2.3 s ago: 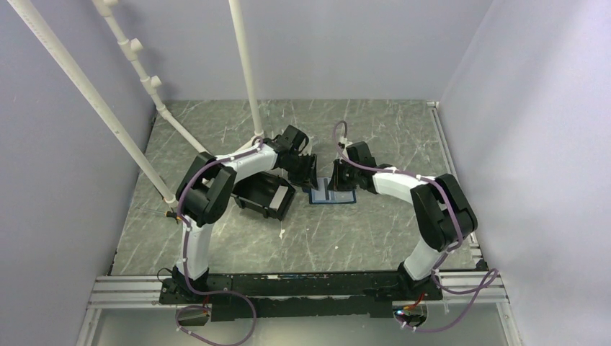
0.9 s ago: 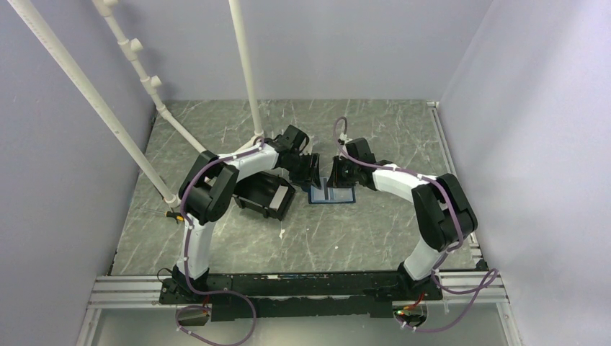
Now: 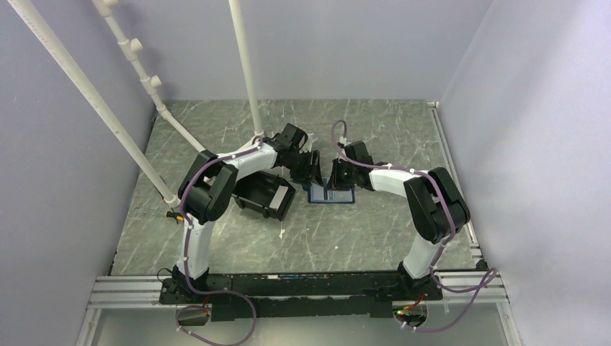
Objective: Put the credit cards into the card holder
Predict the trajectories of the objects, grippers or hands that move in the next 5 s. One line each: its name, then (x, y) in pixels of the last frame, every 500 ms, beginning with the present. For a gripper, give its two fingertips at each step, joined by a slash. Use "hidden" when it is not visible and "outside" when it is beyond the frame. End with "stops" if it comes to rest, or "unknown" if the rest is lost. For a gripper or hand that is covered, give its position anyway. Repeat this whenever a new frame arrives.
robot's left gripper: (312, 185)/(323, 185) (312, 186)/(323, 185) (313, 186)/(324, 185) (312, 186)/(324, 185) (313, 178)/(324, 179) (315, 176)/(327, 178) (313, 177)/(325, 178) (314, 179)/(324, 179) (317, 178)/(320, 177) (322, 177)/(327, 176) (348, 183)/(357, 180)
robot's right gripper: (327, 188)/(327, 188) (327, 187)/(327, 187) (326, 187)/(326, 187) (326, 187)/(326, 187) (326, 187)/(326, 187) (326, 187)/(326, 187) (326, 187)/(326, 187) (325, 187)/(325, 187) (326, 186)/(327, 186) (336, 181)/(340, 182) (368, 172)/(382, 177)

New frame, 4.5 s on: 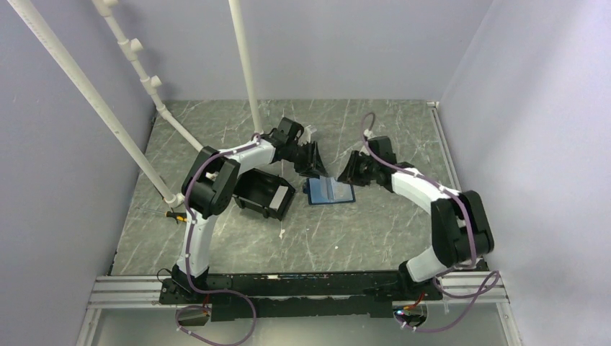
robot's left gripper: (322, 177)/(328, 175) (347, 184)/(357, 181) (287, 168)/(301, 169) (263, 188)/(281, 188) (267, 193)/(286, 192) (272, 197)/(289, 195) (275, 197)/(287, 195) stops
robot's right gripper: (339, 179)/(343, 180) (367, 172)/(381, 176) (334, 193)/(339, 193) (333, 194)/(341, 194) (316, 191)/(325, 191) stops

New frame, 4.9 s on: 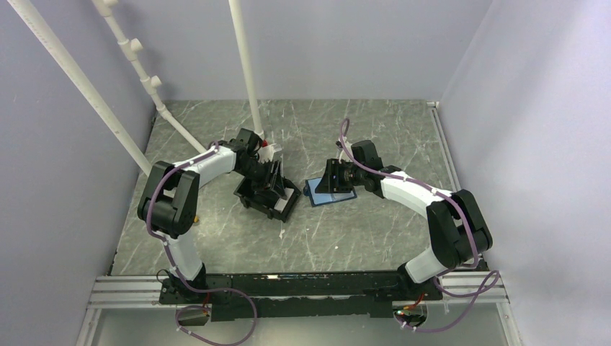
grey credit card with black stripe: (283, 199) (283, 199) (278, 197) (277, 195) (276, 190) (300, 168) (321, 176) (323, 187) stops
robot's left gripper: (279, 199)/(286, 198) (279, 201)/(281, 200) (277, 199)/(277, 199) (276, 196)/(276, 196) (279, 193)/(279, 193) (291, 162)/(291, 162) (322, 176)/(322, 176) (321, 187)/(321, 187) stops
robot's right gripper: (316, 190)/(325, 190) (316, 190)/(325, 190) (316, 190)/(325, 190) (316, 190)/(325, 191) (317, 190)/(326, 191) (335, 188)/(342, 189) (344, 188)/(345, 188) stops

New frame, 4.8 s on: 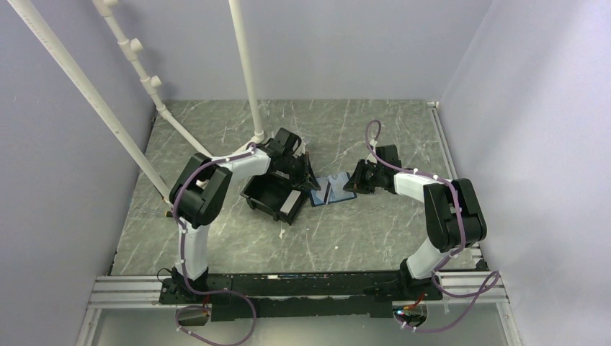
blue card holder: (331, 189) (332, 189) (334, 187) (335, 184) (335, 182) (334, 181) (332, 181) (330, 180) stops
grey credit card with black stripe: (323, 190) (325, 188) (327, 185) (329, 181) (332, 178) (333, 178) (334, 178) (334, 178) (334, 178) (331, 177) (327, 175)
robot's left gripper: (320, 189)/(320, 189) (321, 187)/(321, 187) (324, 183)/(324, 183) (326, 180)/(326, 180) (328, 178)/(328, 178) (330, 181)/(330, 181) (331, 181)/(331, 181) (329, 179)/(329, 179) (329, 178)/(329, 178) (326, 177)/(326, 177) (321, 176)/(321, 176)
robot's right gripper: (345, 188)/(346, 189) (345, 188)/(346, 189) (344, 186)/(350, 188) (348, 186)/(351, 187) (347, 185)/(350, 186) (353, 185)/(360, 187) (352, 183)/(354, 184) (351, 183)/(354, 184) (344, 182)/(351, 184) stops

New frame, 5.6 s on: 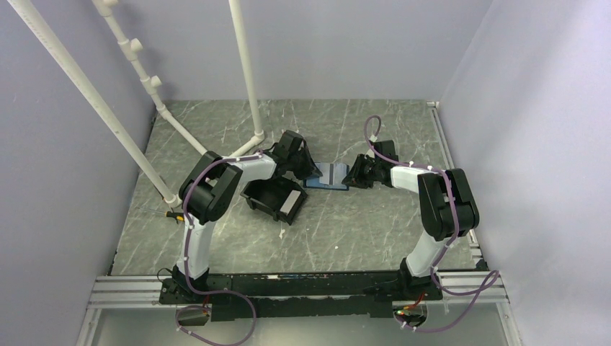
black plastic bin: (274, 195) (274, 195) (274, 195) (274, 195) (274, 195) (274, 195) (274, 195) (274, 195) (274, 195) (267, 193) (257, 191)
grey credit card with black stripe: (289, 202) (289, 202) (289, 202) (289, 202) (289, 202) (289, 202) (289, 202) (289, 202) (289, 202) (282, 199) (272, 196)
robot's left gripper: (321, 174)/(321, 174) (325, 174)/(325, 174) (326, 179)/(326, 179) (329, 180)/(329, 180) (323, 181)/(332, 180) (330, 180)/(340, 181) (326, 176)/(342, 177) (294, 163)/(312, 168) (270, 181)/(290, 187) (267, 181)/(287, 186) (247, 184)/(269, 185)
robot's right gripper: (343, 182)/(346, 184) (342, 182)/(346, 184) (345, 177)/(350, 179) (344, 179)/(346, 180) (343, 179)/(345, 180) (346, 180)/(347, 180) (349, 180)/(360, 184) (310, 201)/(319, 204) (302, 209)/(306, 211) (296, 206)/(298, 207) (281, 200)/(282, 201)

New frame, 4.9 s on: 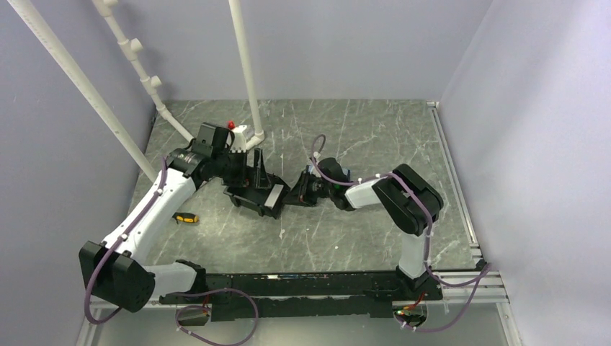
grey credit card with black stripe: (273, 196) (265, 193) (265, 193) (265, 194) (266, 194) (267, 194) (267, 193) (265, 192) (255, 187) (267, 165) (282, 143)
robot's left gripper: (248, 184)/(270, 185) (249, 184)/(269, 184) (255, 186)/(271, 184) (258, 191)/(274, 188) (264, 191)/(276, 188) (266, 190)/(271, 189) (266, 189)/(268, 189) (265, 188)/(265, 188) (255, 184)/(255, 184) (249, 152)/(249, 152) (275, 135)/(275, 135)
robot's right gripper: (283, 201)/(284, 202) (276, 196)/(281, 197) (281, 196)/(285, 198) (276, 197)/(279, 198) (275, 198)/(278, 199) (275, 199)/(277, 200) (275, 199)/(277, 201) (274, 199)/(277, 201) (274, 199)/(279, 201) (279, 184)/(291, 184) (295, 150)/(298, 152)

